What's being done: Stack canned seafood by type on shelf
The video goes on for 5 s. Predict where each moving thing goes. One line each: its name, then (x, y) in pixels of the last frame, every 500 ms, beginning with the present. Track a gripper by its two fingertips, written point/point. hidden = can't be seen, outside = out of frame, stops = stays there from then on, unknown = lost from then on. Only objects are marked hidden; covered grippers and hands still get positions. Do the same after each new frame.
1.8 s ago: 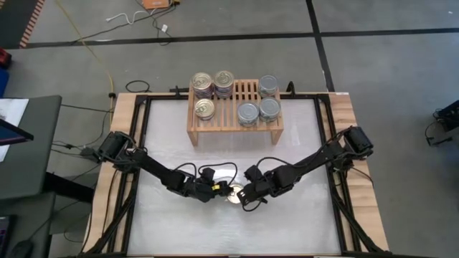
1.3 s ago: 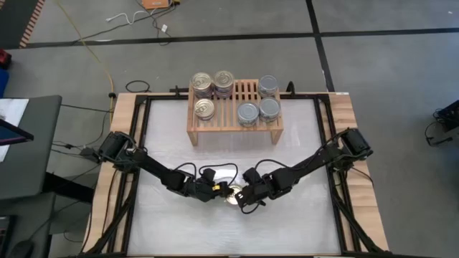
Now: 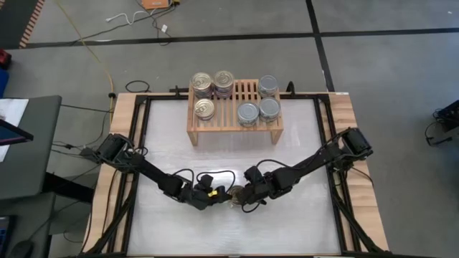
robot's left gripper: (226, 199)/(232, 198) (235, 204)/(240, 200) (240, 204)/(244, 201) (239, 209)/(243, 206) (239, 207)/(243, 205) (217, 192)/(223, 193) (194, 177)/(200, 180) (187, 177)/(192, 182) (194, 182)/(199, 186) (211, 194)/(219, 196) (221, 194)/(229, 196)
robot's right gripper: (247, 189)/(247, 189) (248, 189)/(248, 189) (250, 190)/(250, 190) (249, 192)/(250, 191) (248, 191)/(248, 191) (238, 199)/(239, 199) (245, 200)/(245, 199) (282, 217)/(283, 217) (287, 186)/(287, 186) (272, 186)/(272, 186) (271, 189)/(271, 189)

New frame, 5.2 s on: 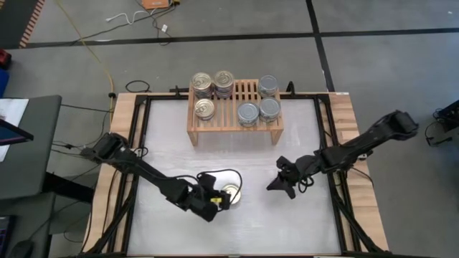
robot's left gripper: (221, 192)/(231, 195) (220, 194)/(233, 197) (212, 196)/(223, 198) (212, 195)/(223, 197) (213, 193)/(224, 194) (214, 193)/(225, 195) (213, 193)/(225, 195) (219, 200)/(230, 199) (223, 207)/(232, 203) (228, 210)/(236, 204) (229, 205)/(235, 199)
robot's right gripper: (267, 188)/(267, 188) (256, 192)/(257, 190) (241, 199)/(243, 196) (240, 192)/(243, 190) (239, 190)/(241, 188) (238, 190)/(241, 188) stops

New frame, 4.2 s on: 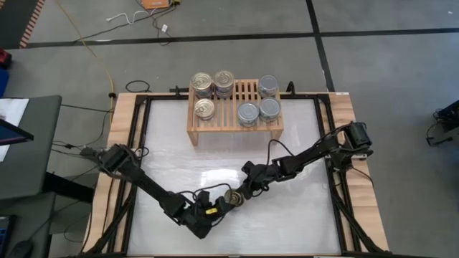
gold-lidded seafood can: (232, 198) (232, 197) (232, 197) (229, 191) (215, 162) (201, 133) (196, 111) (204, 105) stops
robot's left gripper: (226, 213)/(235, 207) (229, 206)/(237, 199) (229, 204)/(234, 200) (228, 202)/(233, 199) (224, 196)/(229, 194) (199, 147)/(204, 145) (186, 107)/(192, 105) (198, 107)/(205, 104) stops
robot's right gripper: (237, 190)/(238, 190) (237, 190)/(238, 190) (237, 190)/(238, 190) (242, 194)/(243, 192) (263, 184)/(266, 179) (265, 183)/(268, 178) (254, 182)/(258, 179) stops

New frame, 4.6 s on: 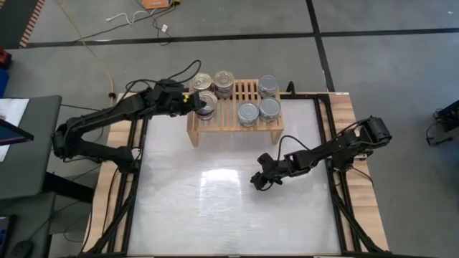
robot's left gripper: (198, 106)/(206, 103) (198, 106)/(207, 103) (198, 105)/(207, 105) (197, 107)/(206, 106) (195, 110)/(205, 109) (194, 110)/(203, 109) (184, 106)/(193, 109) (187, 126)/(192, 137) (201, 158)/(200, 172) (191, 163)/(190, 177) (188, 155)/(185, 170)
robot's right gripper: (251, 181)/(255, 179) (251, 181)/(255, 179) (251, 181)/(255, 179) (251, 181)/(255, 179) (251, 181)/(255, 179) (251, 181)/(255, 179) (252, 182)/(256, 179) (257, 187)/(260, 182) (266, 191)/(268, 186) (269, 191)/(271, 185) (265, 180)/(267, 174)

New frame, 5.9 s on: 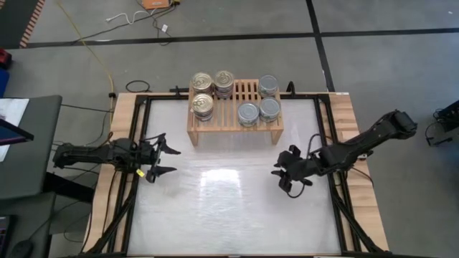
robot's right gripper: (272, 172)/(274, 166) (282, 168)/(284, 161) (287, 155)/(288, 148) (288, 155)/(288, 148) (287, 151)/(287, 144) (285, 153)/(286, 146) (282, 153)/(282, 146) (281, 151)/(282, 144) (281, 155)/(282, 148) stops

